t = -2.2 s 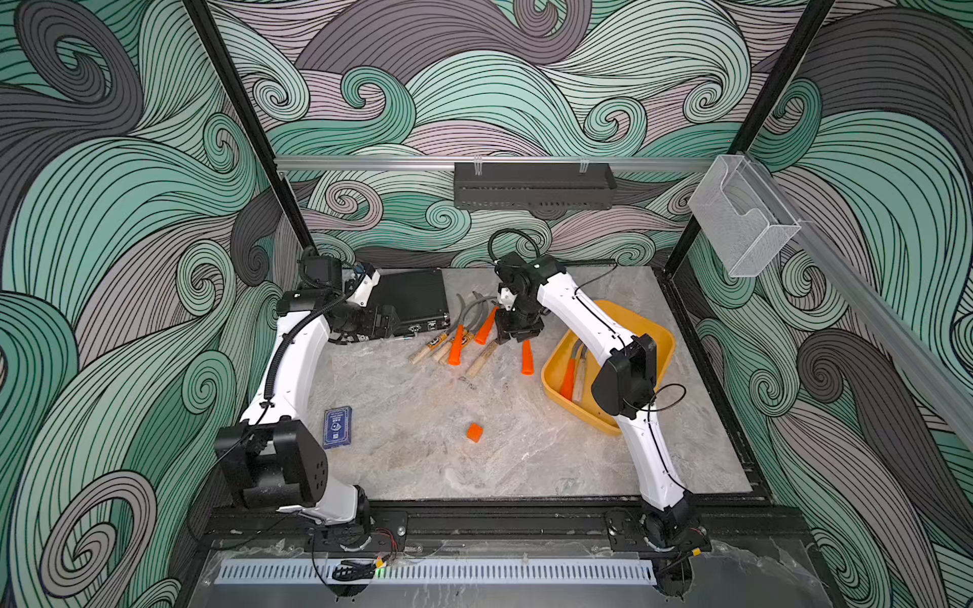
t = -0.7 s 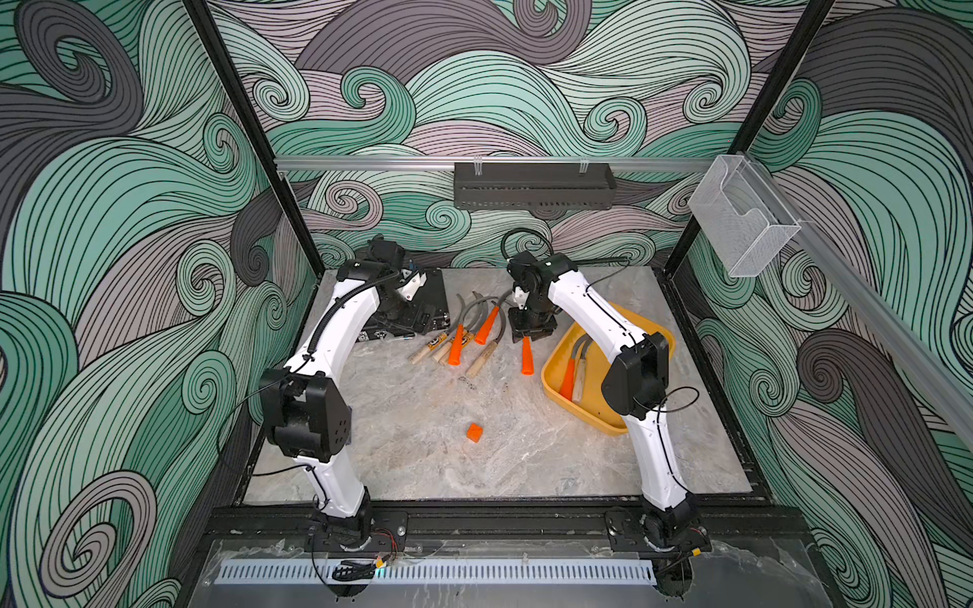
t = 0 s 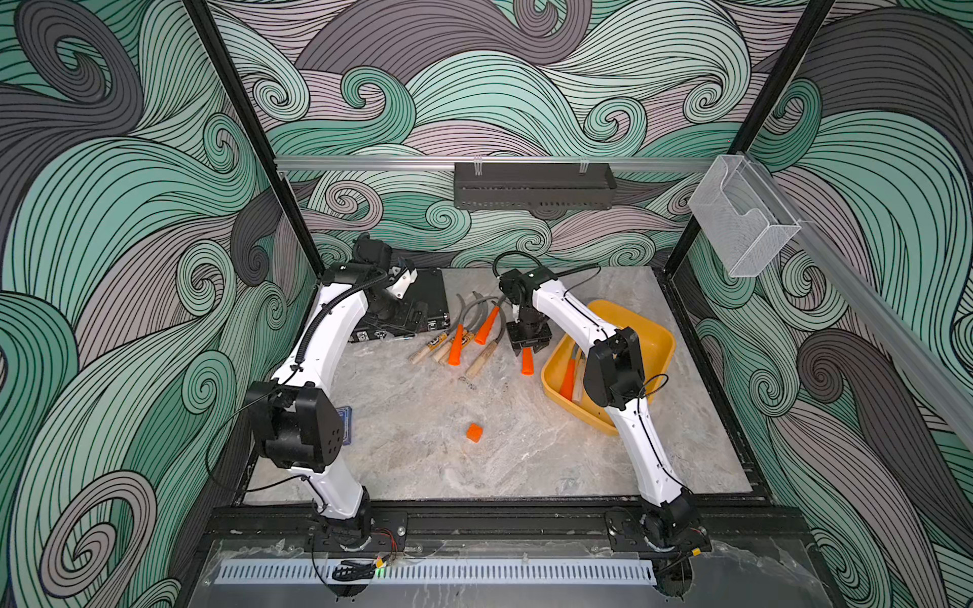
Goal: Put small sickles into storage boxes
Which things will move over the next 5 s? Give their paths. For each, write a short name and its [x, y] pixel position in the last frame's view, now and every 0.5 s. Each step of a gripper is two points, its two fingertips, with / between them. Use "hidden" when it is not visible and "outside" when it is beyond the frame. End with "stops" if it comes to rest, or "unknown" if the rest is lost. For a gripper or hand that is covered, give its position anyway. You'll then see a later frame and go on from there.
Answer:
robot's right gripper: [517, 354]/[534, 351] [519, 361]/[536, 358] [518, 367]/[532, 365] [517, 368]/[530, 366] [517, 369]/[531, 367] [520, 368]/[529, 367] [522, 370]/[531, 369] [532, 364]/[541, 364] [538, 360]/[547, 360] [533, 365]/[542, 365] [526, 362]/[535, 364]

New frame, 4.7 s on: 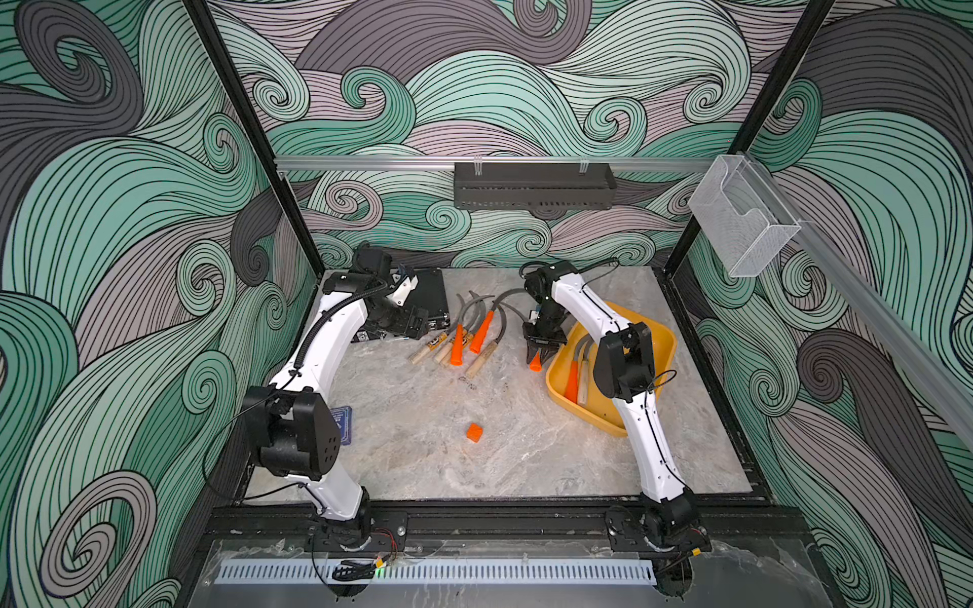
orange-handled sickle: [525, 330] [521, 331] [520, 335] [519, 337] [518, 332] [523, 324] [533, 310] [526, 322] [520, 331] [523, 328] [527, 324]
orange-handled sickle: [482, 322] [480, 325] [479, 329] [478, 329] [480, 323] [486, 314] [497, 300] [486, 316] [476, 330] stops
robot's left gripper: [392, 323]/[427, 330] [393, 322]/[428, 330] [395, 320]/[429, 328] [403, 314]/[436, 322] [413, 311]/[442, 318] stops
robot's right gripper: [530, 363]/[539, 364] [524, 364]/[533, 366] [524, 368]/[533, 372] [522, 372]/[531, 376] [516, 357]/[525, 361] [533, 359]/[542, 361] [544, 343]/[554, 343] [531, 355]/[540, 353] [538, 361]/[547, 358] [545, 356]/[554, 351] [553, 353]/[561, 348]

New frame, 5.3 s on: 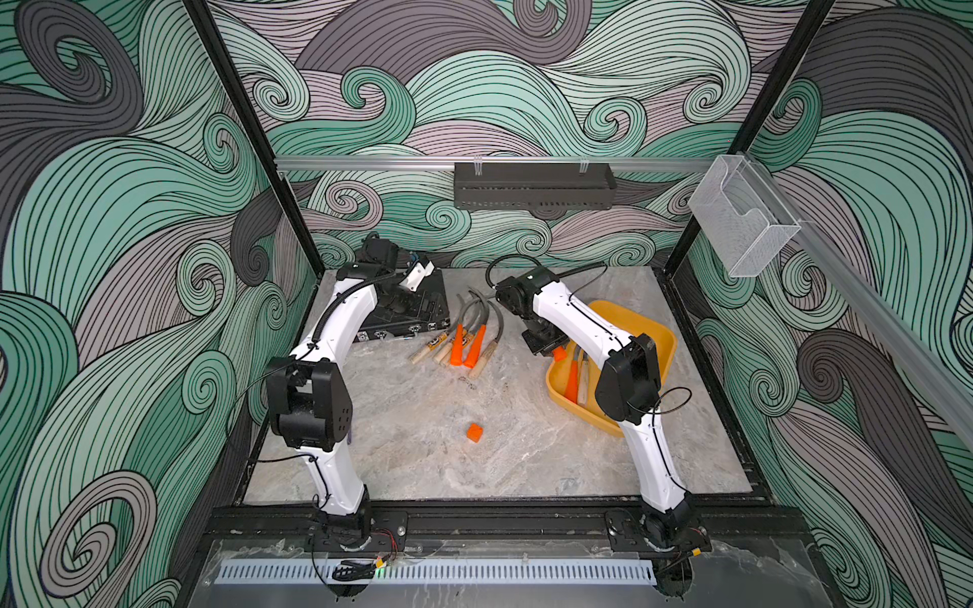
orange-handled sickle: [531, 322] [544, 313] [575, 337] [597, 354] [609, 355] [612, 360] [612, 362] [611, 363] [609, 368] stops
robot's right gripper: [554, 353]/[563, 348] [558, 348]/[569, 345] [585, 378]/[596, 379] [598, 399]/[609, 402] [607, 390]/[617, 395] [609, 399]/[620, 403] [607, 399]/[618, 402] [606, 399]/[616, 402] [605, 402]/[617, 406] [604, 399]/[619, 404] [572, 335]/[586, 337]

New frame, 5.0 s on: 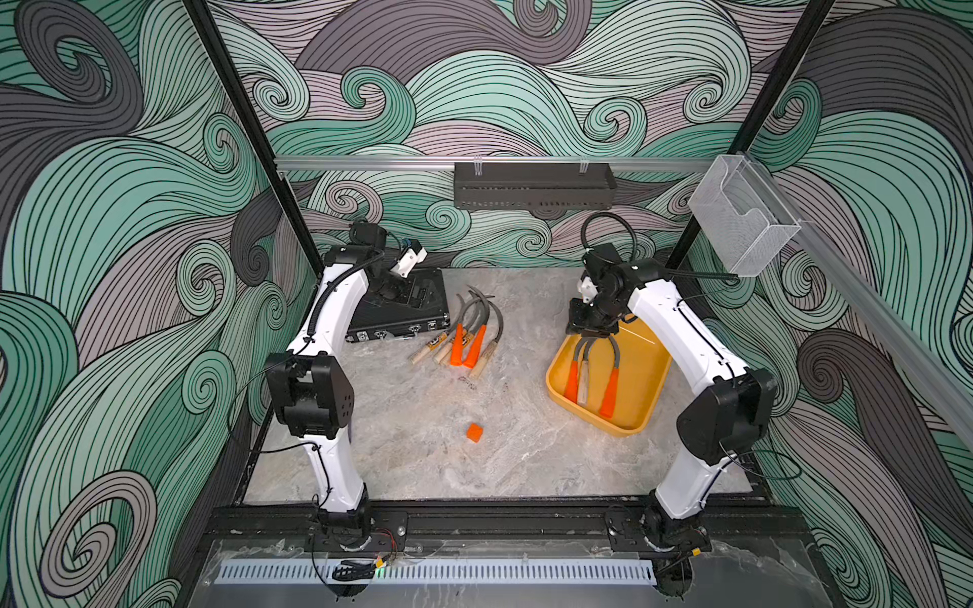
robot's right gripper: [567, 332]/[581, 334] [514, 326]/[527, 326] [495, 341]/[510, 341] [480, 358]/[495, 355] [477, 366]/[491, 362] [469, 366]/[484, 360] [467, 365]/[481, 359] [469, 369]/[483, 362] [480, 365]/[493, 358] [493, 362]/[507, 354] [504, 356]/[519, 351]

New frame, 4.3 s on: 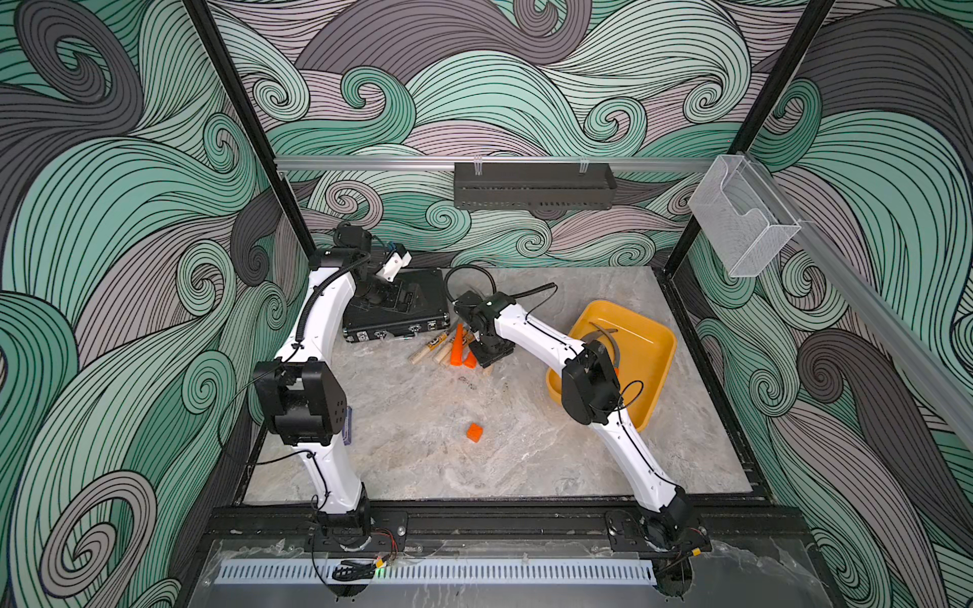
wooden-handled sickle: [493, 339] [496, 337] [500, 336] [503, 334] [505, 334] [506, 334] [509, 332] [516, 329] [521, 325] [527, 317] [525, 304]
robot's right gripper: [487, 363]/[501, 355] [502, 359]/[516, 352] [500, 357]/[516, 353] [501, 356]/[518, 354] [504, 364]/[519, 363] [506, 362]/[519, 361] [515, 361]/[523, 361] [522, 360]/[530, 360] [529, 358]/[537, 359] [531, 345]/[539, 346] [529, 337]/[537, 339]

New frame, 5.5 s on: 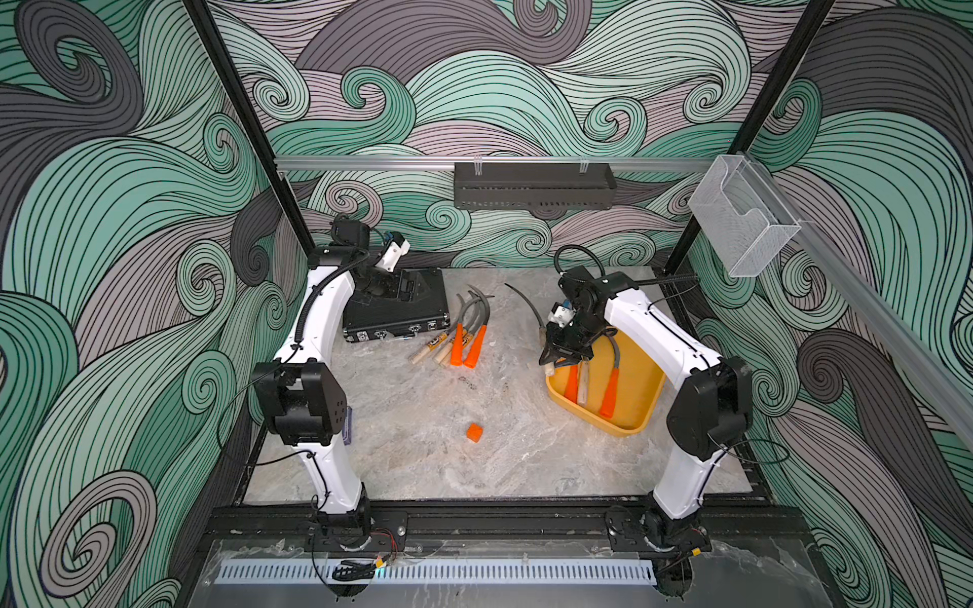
wooden-handled sickle: [535, 328] [549, 334] [573, 331] [592, 337] [604, 344] [608, 350] [610, 354] [612, 357] [621, 358] stops
robot's right gripper: [542, 363]/[550, 366] [552, 374]/[560, 378] [570, 373]/[578, 378] [587, 376]/[594, 381] [597, 386]/[604, 391] [601, 388]/[608, 394] [604, 392]/[612, 398] [608, 395]/[616, 399] [621, 395]/[630, 398] stops

